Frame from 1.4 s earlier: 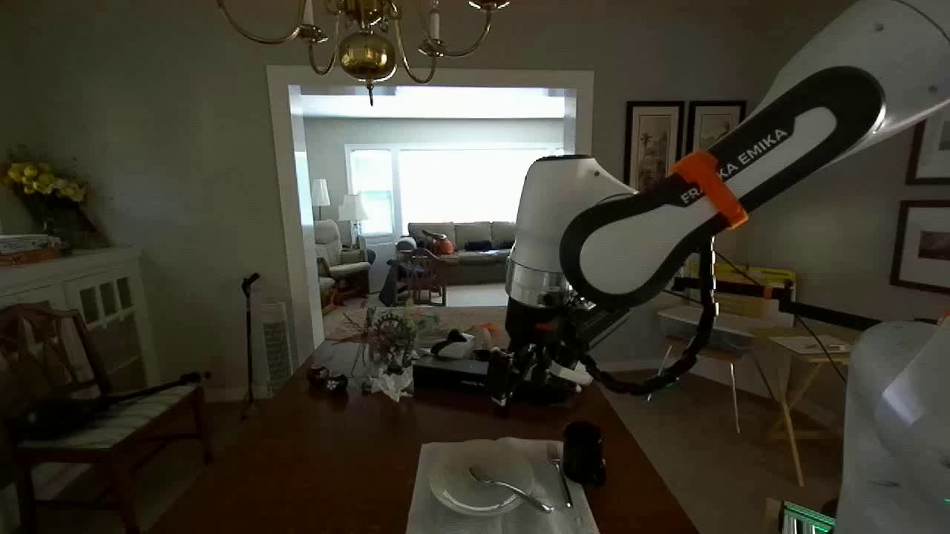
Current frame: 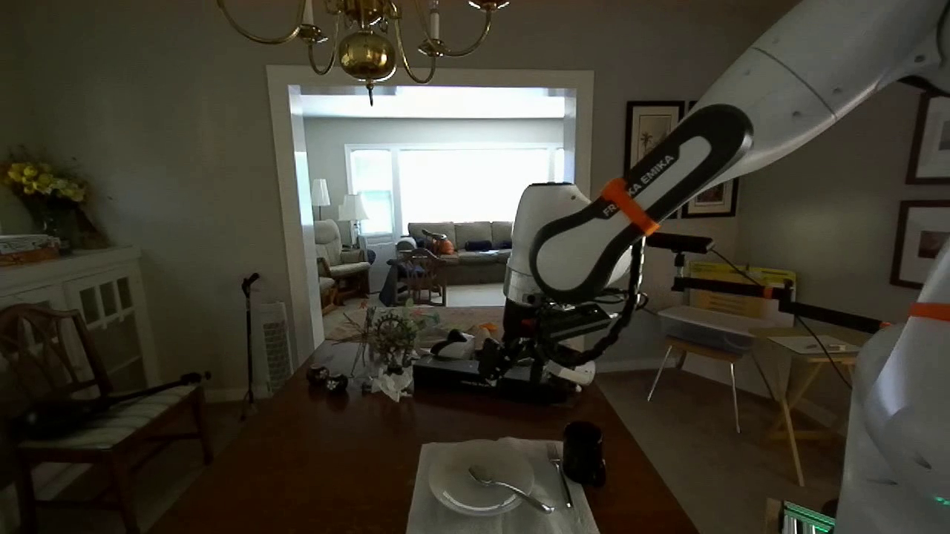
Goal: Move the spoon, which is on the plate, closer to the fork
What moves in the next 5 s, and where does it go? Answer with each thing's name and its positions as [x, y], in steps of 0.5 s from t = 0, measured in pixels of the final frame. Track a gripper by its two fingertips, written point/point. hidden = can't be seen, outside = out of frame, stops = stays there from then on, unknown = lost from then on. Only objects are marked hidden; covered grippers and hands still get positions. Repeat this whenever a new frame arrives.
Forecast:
metal spoon: [508, 487] [508, 487] [508, 487] [508, 487] [508, 487] [508, 487] [507, 487] [507, 488] [508, 482] [511, 467] [541, 450]
gripper: [534, 382]/[497, 396] [520, 402]/[484, 415] [524, 424]/[492, 444] [520, 455]/[488, 477] [528, 464]/[499, 488] [529, 476]/[502, 502] [521, 481]/[498, 504] [516, 486]/[500, 502] [507, 490]/[503, 494] [508, 473]/[504, 475] [548, 458]/[543, 459]

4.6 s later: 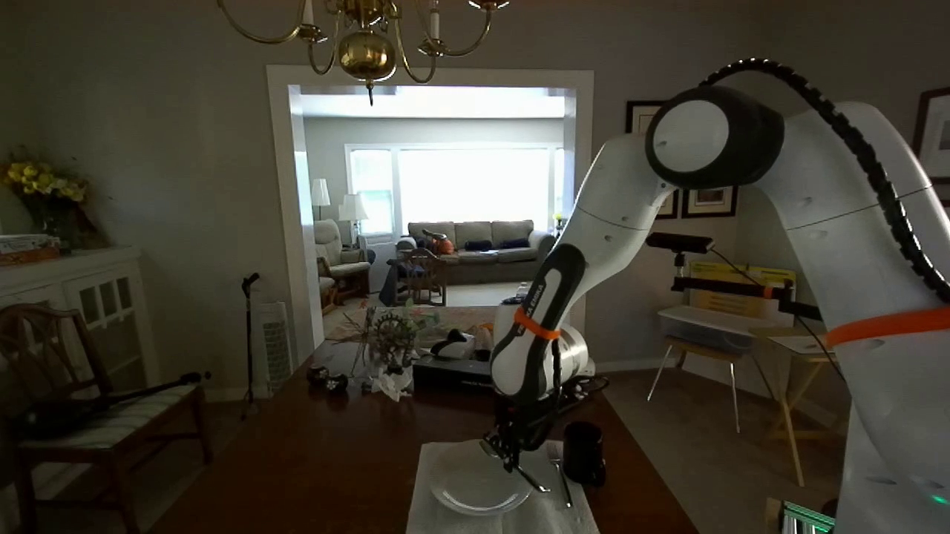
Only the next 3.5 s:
metal spoon: [512, 464] [546, 448] [549, 455] [545, 467] [543, 476] stops
gripper: [514, 467]/[509, 469] [552, 459]/[547, 460] [556, 462]/[551, 462] [550, 470]/[545, 471] [550, 478]/[545, 479] [557, 470]/[534, 475] [559, 442]/[522, 448] [571, 417]/[531, 422]

